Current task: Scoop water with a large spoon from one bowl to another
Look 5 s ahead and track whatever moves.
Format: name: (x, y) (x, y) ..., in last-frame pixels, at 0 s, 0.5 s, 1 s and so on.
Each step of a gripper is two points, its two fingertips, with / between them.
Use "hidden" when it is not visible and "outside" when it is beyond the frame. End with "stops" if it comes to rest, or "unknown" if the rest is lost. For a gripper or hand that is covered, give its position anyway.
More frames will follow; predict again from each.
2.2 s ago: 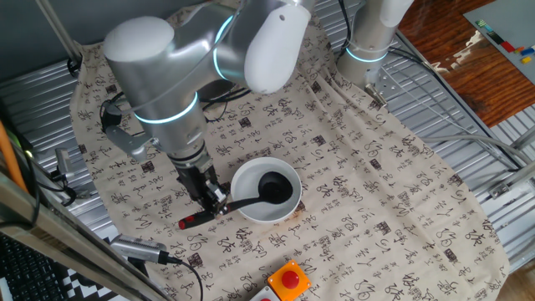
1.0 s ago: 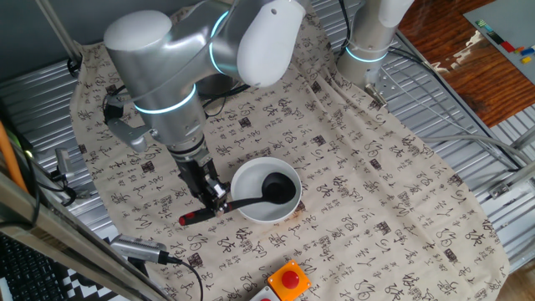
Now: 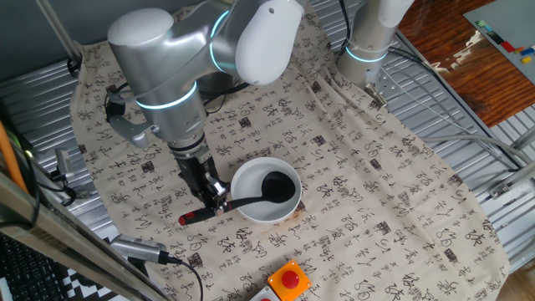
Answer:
gripper: (219, 212)/(213, 208) (219, 212)/(213, 208) (220, 212)/(213, 208) (219, 213)/(213, 209) (220, 213)/(214, 208) (222, 212)/(216, 208) (223, 209)/(217, 205) (222, 205)/(216, 200) stops

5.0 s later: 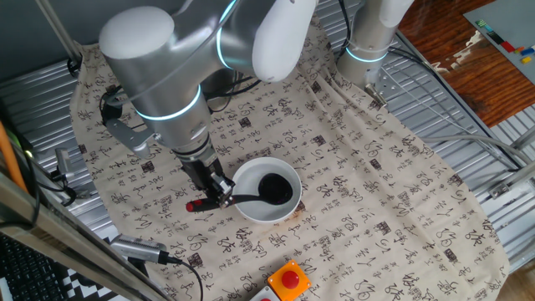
gripper: (224, 203)/(217, 198) (224, 200)/(217, 195) (224, 199)/(217, 194) (224, 198)/(218, 193) (225, 198)/(218, 193) (225, 196)/(219, 191) (227, 192)/(220, 187) stops

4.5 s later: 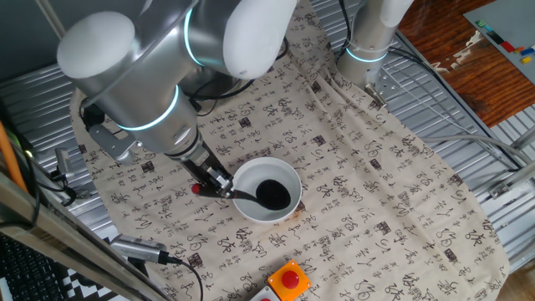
gripper: (227, 191)/(221, 186) (228, 189)/(221, 184) (227, 188)/(221, 183) (227, 187)/(221, 182) (227, 187)/(220, 182) (228, 183)/(222, 178) stops

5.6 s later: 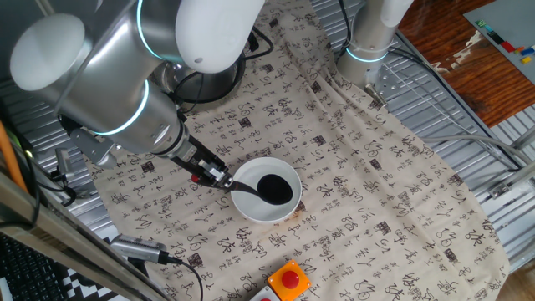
black ladle with red-tipped handle: (253, 186) (253, 186) (253, 186) (252, 186) (252, 187) (252, 187) (252, 187) (252, 186) (252, 184) (252, 180) (254, 176)

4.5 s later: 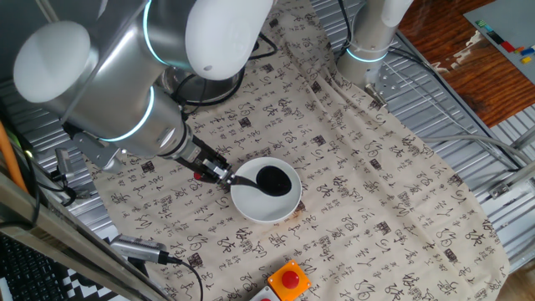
black ladle with red-tipped handle: (252, 180) (254, 176) (254, 174) (254, 174) (254, 174) (254, 174) (254, 172) (254, 169) stops
gripper: (230, 176)/(223, 171) (232, 172)/(225, 167) (232, 170)/(225, 165) (232, 170)/(225, 165) (232, 169)/(225, 165) (232, 170)/(225, 165) (232, 169)/(225, 164) (231, 164)/(224, 160) (231, 161)/(223, 157) stops

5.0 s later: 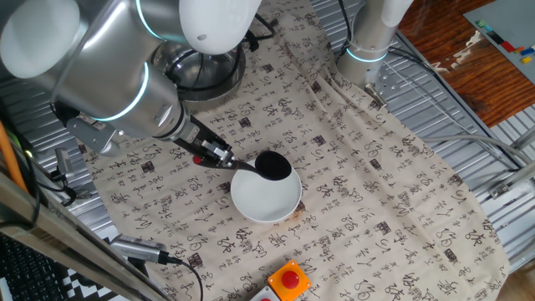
black ladle with red-tipped handle: (252, 165) (252, 165) (252, 165) (252, 165) (251, 165) (251, 165) (251, 166) (250, 164) (250, 162) (247, 156) (245, 151)
gripper: (229, 160)/(222, 156) (230, 160)/(222, 155) (229, 160)/(222, 156) (230, 160)/(222, 155) (229, 160)/(222, 156) (229, 160)/(222, 155) (229, 160)/(222, 156) (229, 159)/(222, 154) (229, 157)/(222, 153) (226, 153)/(218, 148) (223, 146)/(216, 142)

